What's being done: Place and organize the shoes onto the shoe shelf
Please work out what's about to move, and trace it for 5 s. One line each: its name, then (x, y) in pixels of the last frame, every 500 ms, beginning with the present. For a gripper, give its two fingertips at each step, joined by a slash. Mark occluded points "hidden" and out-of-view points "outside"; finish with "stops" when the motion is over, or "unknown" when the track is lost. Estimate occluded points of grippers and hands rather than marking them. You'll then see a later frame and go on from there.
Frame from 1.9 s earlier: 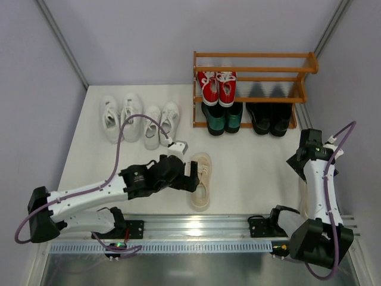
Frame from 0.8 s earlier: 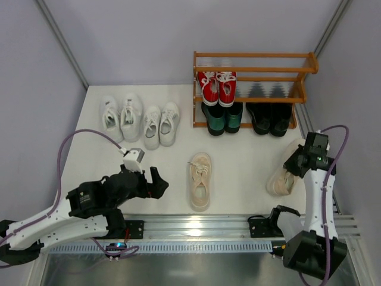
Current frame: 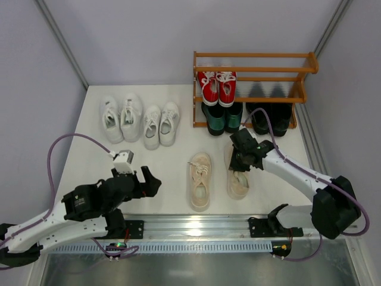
beige right-foot sneaker: (237, 171) (225, 169) (218, 170) (221, 173) (221, 173) (222, 172) (222, 172) (220, 171) (218, 171) (220, 171) (222, 170)
robot's left gripper: (140, 182)/(160, 182) (159, 187)/(173, 187) (174, 189)/(179, 190) (183, 194)/(184, 194) (189, 196)/(189, 196) (195, 195)/(195, 195) (201, 193)/(201, 193) (191, 188)/(191, 188) (172, 182)/(172, 182) (162, 184)/(162, 184) (160, 185)/(160, 185)
robot's right gripper: (231, 169)/(232, 169) (212, 164)/(213, 164) (209, 170)/(210, 170) (205, 165)/(226, 166) (212, 182)/(232, 178) (206, 184)/(225, 179) (207, 187)/(224, 181) (210, 187)/(217, 183) (210, 184)/(213, 182) (207, 183)/(216, 178) (214, 179)/(214, 179)

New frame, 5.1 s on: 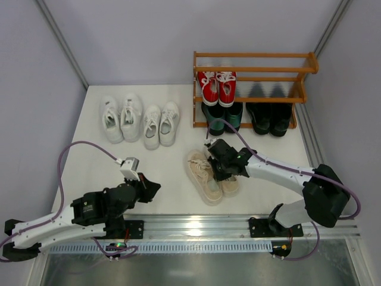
beige left-foot sneaker: (204, 178) (218, 168) (221, 177) (220, 183) (218, 184) (218, 184) (218, 184) (218, 183) (219, 183) (224, 185) (222, 185)
beige right-foot sneaker: (223, 169) (238, 165) (240, 172) (239, 176) (238, 175) (238, 175) (238, 175) (238, 175) (238, 173) (242, 174) (241, 173)
robot's left gripper: (160, 185)/(160, 185) (159, 184)/(159, 184) (156, 184)/(156, 184) (156, 184)/(156, 184) (155, 184)/(155, 184) (153, 185)/(153, 185) (153, 185)/(153, 185) (152, 185)/(152, 185) (150, 185)/(150, 185) stops
robot's right gripper: (216, 177)/(217, 177) (230, 167)/(231, 167) (234, 174)/(234, 174) (227, 184)/(235, 182) (225, 181)/(237, 178) (224, 179)/(236, 176) (226, 183)/(241, 179) (223, 183)/(236, 180) (229, 178)/(232, 177) (235, 180)/(236, 179) (228, 181)/(238, 179)

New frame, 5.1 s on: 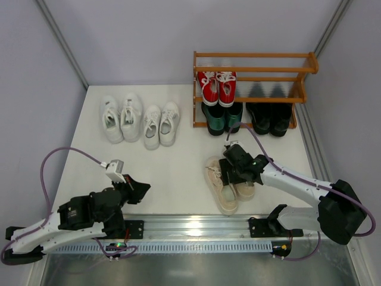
beige left-foot sneaker: (221, 185) (217, 185) (217, 182) (216, 183) (216, 184) (215, 184) (215, 184) (215, 184) (216, 184) (216, 183) (215, 178)
beige right-foot sneaker: (241, 173) (241, 173) (241, 173) (241, 173) (234, 174) (236, 176) (238, 178) (239, 181) (239, 182) (239, 181) (237, 178)
robot's right gripper: (224, 181)/(239, 178) (220, 178)/(240, 177) (221, 174)/(241, 177) (219, 177)/(237, 178) (223, 181)/(227, 181) (222, 181)/(229, 181) (222, 183)/(234, 182) (224, 195)/(238, 194) (221, 190)/(237, 188) (222, 183)/(234, 182) (225, 177)/(228, 177)

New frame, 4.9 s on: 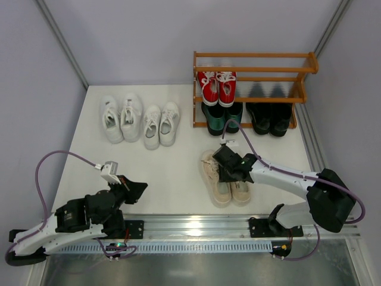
beige left-foot sneaker: (215, 178) (220, 178) (241, 150) (254, 117) (259, 106) (260, 104) (261, 93) (261, 88) (259, 85) stops
beige right-foot sneaker: (237, 178) (240, 180) (263, 155) (278, 123) (283, 111) (284, 107) (284, 97) (283, 90) (281, 88) stops
robot's left gripper: (146, 184)/(146, 184) (146, 184)/(146, 184) (145, 182)/(145, 182) (141, 179)/(141, 179) (135, 178)/(135, 178) (134, 178)/(134, 178) (132, 177)/(132, 177) (131, 177)/(131, 177) (131, 177)/(131, 177) (131, 177)/(131, 177) (124, 175)/(131, 174)
robot's right gripper: (223, 178)/(231, 177) (231, 177)/(232, 177) (257, 151)/(258, 151) (270, 121)/(271, 121) (271, 104)/(272, 104) (274, 102)/(274, 102) (273, 92)/(274, 92) (271, 86)/(272, 86) (265, 81)/(276, 82) (266, 78)/(281, 80) (235, 109)/(253, 108)

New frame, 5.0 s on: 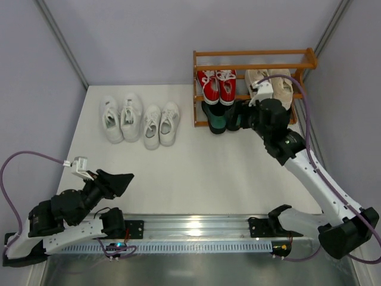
small white left-foot sneaker: (152, 127) (152, 127) (152, 127) (152, 127) (153, 130) (176, 163) (187, 179) (185, 177) (189, 176) (213, 122) (260, 61)
small white right-foot sneaker: (169, 124) (169, 124) (169, 124) (169, 124) (170, 126) (192, 155) (203, 169) (201, 169) (206, 168) (235, 116) (284, 63)
robot's left gripper: (124, 175)/(132, 174) (121, 176)/(134, 175) stops
robot's right gripper: (229, 112)/(247, 110) (166, 126)/(183, 120) (153, 124)/(169, 120) (154, 133)/(167, 130) (163, 135)/(164, 135) (196, 168)/(197, 168) (195, 187)/(205, 181) (193, 182)/(201, 178) (200, 179)/(200, 179) (225, 134)/(226, 134) (271, 72)/(273, 72)

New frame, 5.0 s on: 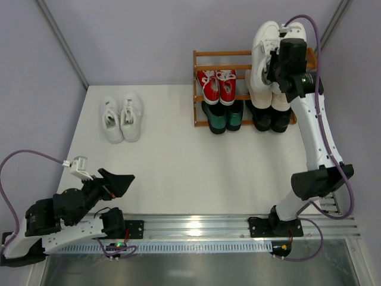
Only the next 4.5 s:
small white left-foot sneaker: (264, 56) (269, 52) (272, 48) (269, 55) stops
small white right-foot sneaker: (288, 58) (291, 52) (295, 47) (291, 55) stops
robot's left gripper: (119, 178)/(133, 175) (117, 178)/(130, 175) (115, 177)/(128, 175) (114, 178)/(126, 175) (113, 178)/(125, 175) (111, 170)/(129, 166) (124, 150)/(148, 144) (118, 129)/(139, 122) (109, 128)/(128, 122) (122, 129)/(128, 128)
robot's right gripper: (273, 71)/(274, 71) (277, 63)/(278, 62) (282, 60)/(283, 60) (277, 55)/(286, 55) (277, 45)/(294, 45) (284, 52)/(316, 52) (232, 150)/(250, 142) (236, 170)/(251, 161) (236, 176)/(251, 167) (234, 176)/(249, 168)

